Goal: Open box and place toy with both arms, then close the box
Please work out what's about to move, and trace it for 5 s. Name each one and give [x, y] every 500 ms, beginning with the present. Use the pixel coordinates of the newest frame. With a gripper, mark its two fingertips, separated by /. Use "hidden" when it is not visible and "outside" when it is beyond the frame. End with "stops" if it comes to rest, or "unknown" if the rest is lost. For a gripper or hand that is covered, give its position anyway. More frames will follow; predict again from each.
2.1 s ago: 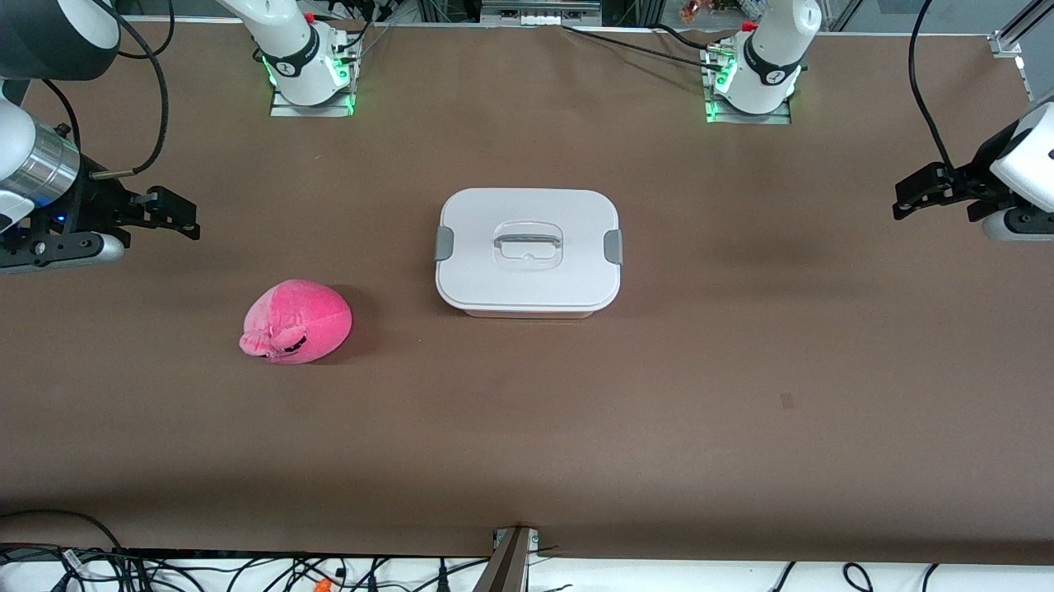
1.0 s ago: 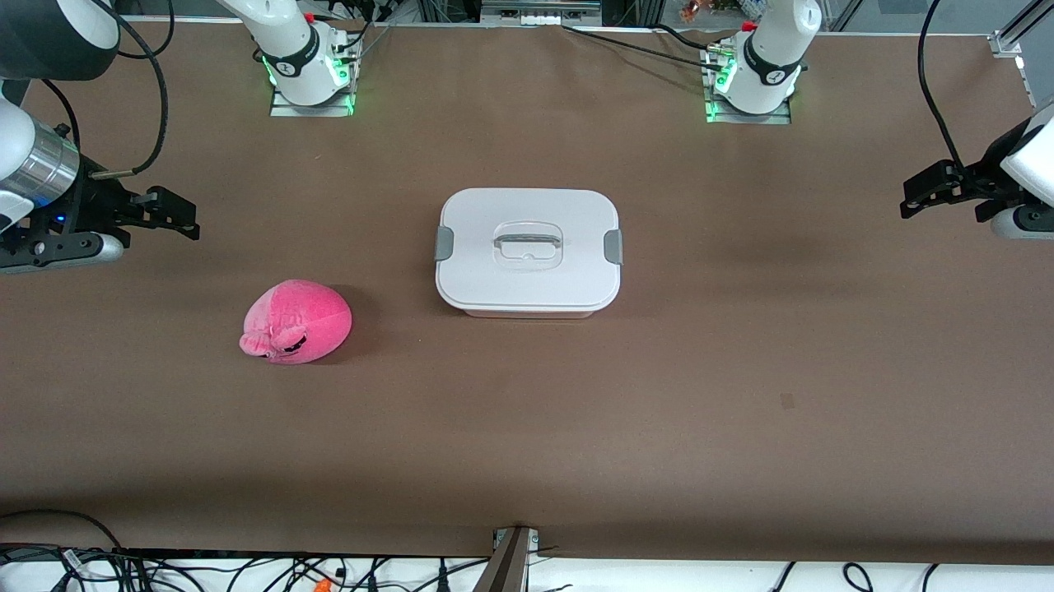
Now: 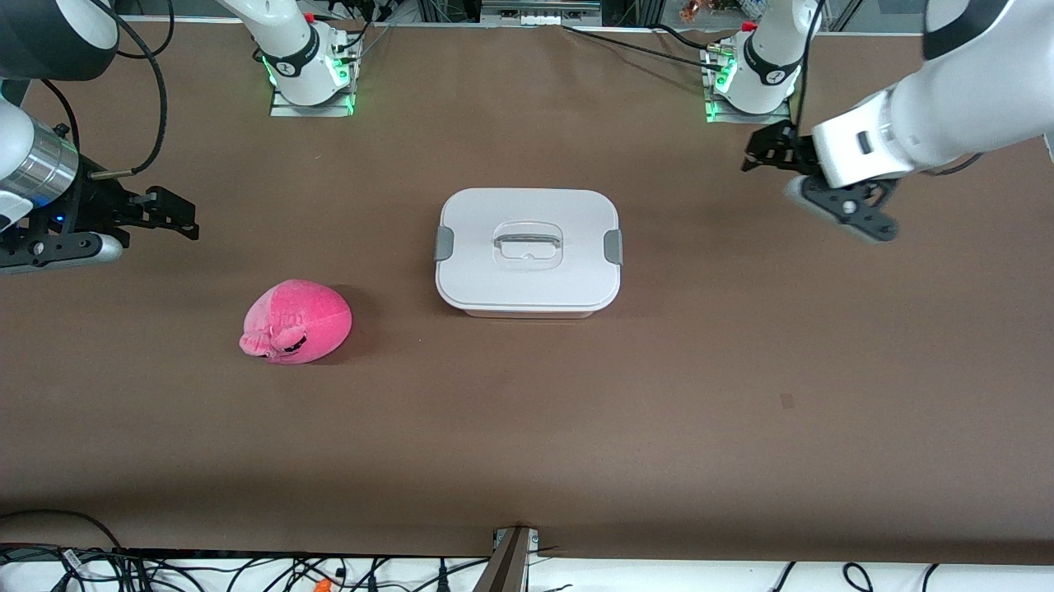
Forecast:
white box lid with handle: [529, 248] [529, 248] [529, 248] [529, 248] [528, 248] [530, 242] [567, 233] [654, 241] [795, 286] [864, 316] [886, 337]
robot's left gripper: [748, 166]/[800, 195] [636, 186]/[665, 236] [553, 220]/[563, 271] [539, 224]/[543, 267] [534, 236]/[535, 247] [532, 232]/[532, 236] [551, 217]/[551, 220] [660, 227]/[661, 231] [805, 273]/[805, 278] [873, 313]/[873, 317] [884, 328]/[884, 332]
robot's right gripper: [130, 241]/[194, 234] [130, 241]/[193, 234] [130, 241]/[193, 234] [130, 241]/[193, 234] [129, 241]/[193, 234] [119, 242]/[185, 236] [138, 254]/[203, 246] [187, 294]/[244, 286] [232, 304]/[282, 296] [264, 319]/[310, 311] [281, 322]/[296, 319]

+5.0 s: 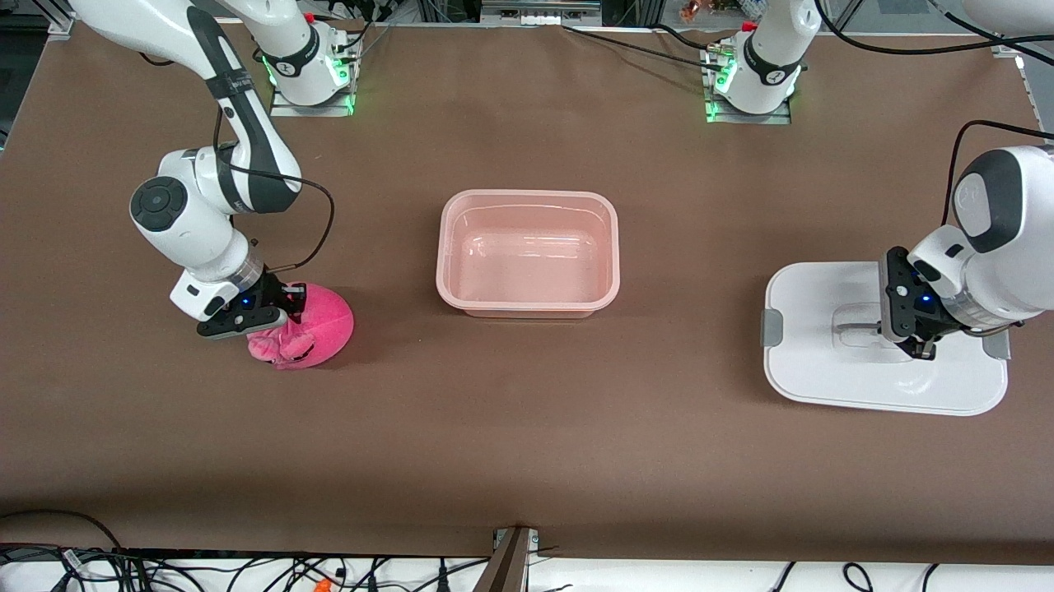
white box lid with handle: [886, 337] [891, 339] [888, 339] [888, 339] [888, 339] [888, 339] [888, 339] [886, 338] [833, 314] [693, 262] [591, 241]
pink plush toy: [301, 326] [298, 326] [299, 312] [404, 279] [482, 257] [507, 255] [504, 260] [514, 261] [534, 261] [542, 261] hidden
robot's left gripper: [885, 328]/[885, 333] [890, 330]/[890, 334] [887, 330]/[887, 335] [886, 331]/[886, 335] [886, 331]/[886, 335] [886, 331]/[886, 335] [886, 331]/[886, 335] [885, 331]/[885, 335] [843, 309]/[843, 313] [714, 258]/[712, 262] [567, 218]/[566, 222]
robot's right gripper: [282, 322]/[296, 319] [281, 324]/[285, 323] [277, 310]/[281, 308] [392, 269]/[395, 266] [493, 238]/[495, 234] [513, 234]/[514, 231] [508, 249]/[509, 243] [525, 268]/[537, 235] [499, 268]/[523, 228] [294, 289]/[355, 255] [159, 258]/[228, 236]

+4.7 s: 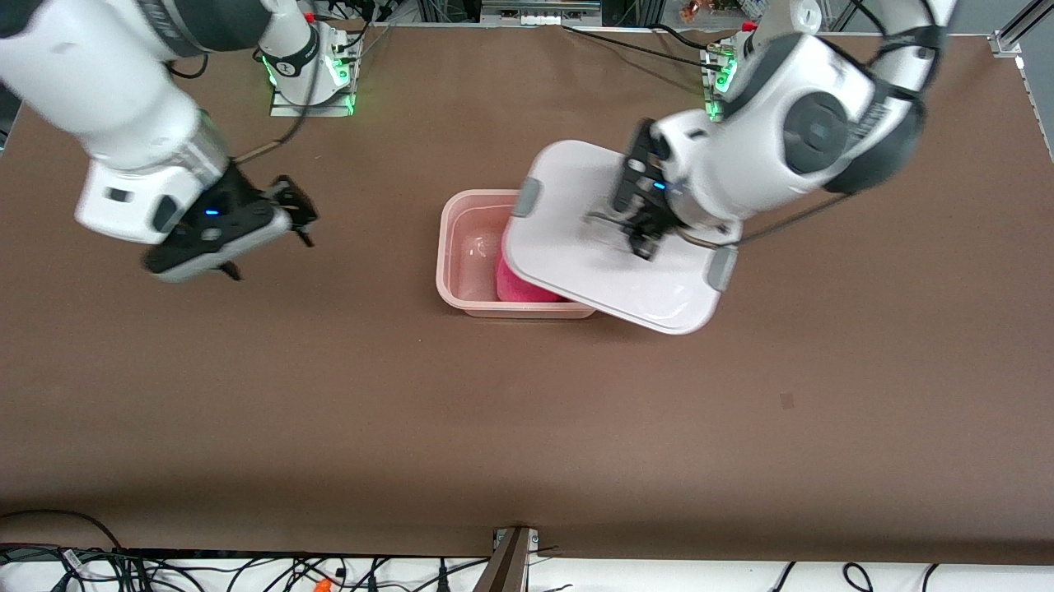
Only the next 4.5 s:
white box lid with handle: [621, 237] [570, 243] [528, 249] stops
robot's left gripper: [631, 228]/[630, 232] [549, 229]/[548, 233] [531, 241]/[530, 244] [532, 243]/[531, 246] [534, 240]/[534, 244] [535, 237]/[535, 240] [548, 223]/[550, 253] [628, 178]/[652, 229] [765, 219]/[811, 263] [856, 228]/[925, 240]
robot's right gripper: [239, 274]/[305, 244] [136, 249]/[204, 229] [149, 246]/[215, 232] [146, 247]/[210, 235] [139, 215]/[205, 208] [125, 219]/[192, 213] [120, 221]/[186, 217] [120, 202]/[187, 197] stops

